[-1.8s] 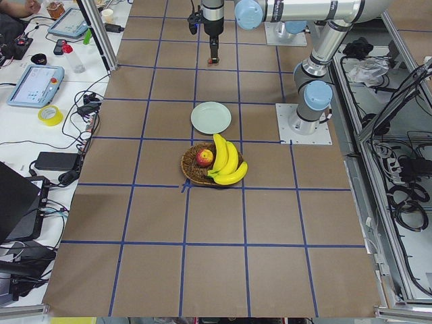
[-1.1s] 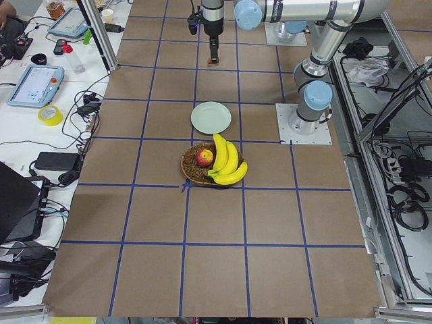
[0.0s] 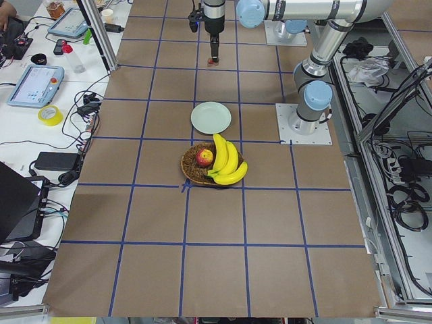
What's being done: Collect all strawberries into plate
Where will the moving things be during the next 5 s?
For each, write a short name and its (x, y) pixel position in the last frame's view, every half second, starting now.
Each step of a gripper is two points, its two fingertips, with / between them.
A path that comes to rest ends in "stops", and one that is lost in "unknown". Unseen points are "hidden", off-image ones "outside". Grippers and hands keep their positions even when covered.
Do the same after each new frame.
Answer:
red strawberry: (211, 61) (211, 61) (211, 61) (211, 61) (211, 61) (211, 61) (210, 61) (209, 61) (209, 61) (210, 65) (214, 72)
red strawberry: (216, 61) (216, 61) (216, 61) (216, 61) (216, 61) (216, 61) (216, 61) (216, 61) (216, 61) (218, 65) (222, 71)
robot's right gripper: outside (203, 21)/(201, 13) (201, 49)/(201, 41) (208, 61)/(208, 53) (211, 67)/(210, 59) (212, 68)/(212, 60) (214, 68)/(214, 62) (213, 65)/(213, 63) (212, 64)/(212, 63) (212, 67)/(212, 66) (220, 78)/(219, 77)

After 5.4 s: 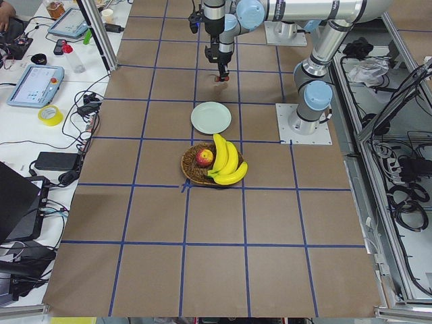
robot's right gripper: (222, 82)/(221, 81) (222, 84)/(220, 77) (212, 61)/(210, 52) (198, 38)/(198, 29) (202, 28)/(204, 21) (209, 32)/(213, 25) (212, 35)/(215, 28) (211, 36)/(212, 30) (212, 36)/(212, 31) (209, 31)/(209, 28) (205, 41)/(205, 38)

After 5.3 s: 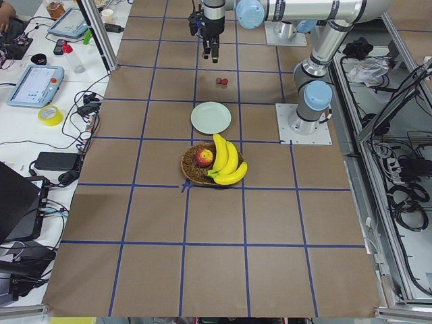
red strawberry: (205, 56) (207, 66) (208, 73) (209, 74) (209, 75) (209, 76) (209, 76) (209, 76) (209, 76) (209, 75) (207, 72)
robot's left gripper: (215, 63)/(215, 50) (215, 64)/(215, 50) (215, 64)/(215, 51) (214, 64)/(214, 51) (211, 63)/(210, 50) (203, 69)/(202, 55) (197, 70)/(197, 57) (200, 73)/(201, 61) (204, 79)/(206, 67) (207, 80)/(208, 72) (205, 75)/(206, 71)
robot's right gripper: (206, 60)/(206, 56) (207, 75)/(206, 72) (209, 77)/(209, 74) (210, 78)/(210, 73) (203, 58)/(204, 50) (196, 8)/(196, 1) outside outside outside stops

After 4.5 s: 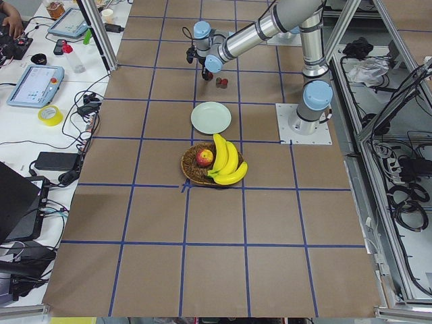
red strawberry: (209, 76) (207, 72) (204, 86) (201, 103) (201, 116) (204, 121) (207, 126) stops
robot's left gripper: (207, 81)/(208, 72) (206, 76)/(206, 72) (192, 75)/(192, 71) (190, 102)/(190, 98) (203, 123)/(203, 118) (202, 124)/(201, 111) (197, 94)/(196, 82) (206, 77)/(203, 65) (214, 83)/(211, 71) (219, 84)/(216, 74) (220, 83)/(218, 78)

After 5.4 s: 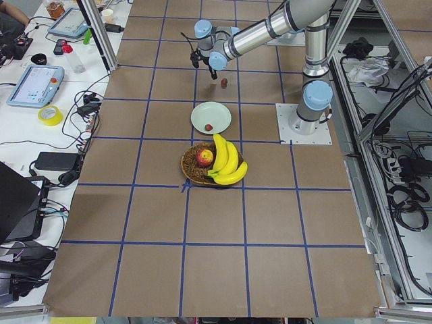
red strawberry: (215, 76) (198, 74) (200, 88) (201, 102) (202, 112) (202, 115) (202, 119) stops
robot's left gripper: (214, 79)/(213, 75) (195, 78)/(194, 74) (197, 99)/(196, 94) (202, 111)/(201, 107) (203, 114)/(201, 108) (201, 103)/(199, 90) (211, 78)/(208, 66) (220, 82)/(218, 70) (220, 85)/(219, 73) (221, 88)/(222, 77) (222, 87)/(222, 81)

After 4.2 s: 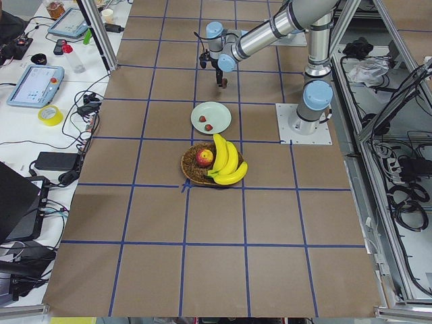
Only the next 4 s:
red strawberry: (224, 82) (220, 80) (217, 78) (213, 76) (210, 88) (208, 100) (205, 108) (203, 111) (202, 112)
robot's left gripper: (221, 87)/(221, 76) (221, 88)/(222, 78) (222, 85)/(222, 82) (211, 81)/(211, 77) (201, 94)/(201, 90) (205, 108)/(205, 105) (203, 112)/(203, 102) (195, 96)/(193, 84) (193, 75)/(191, 61)

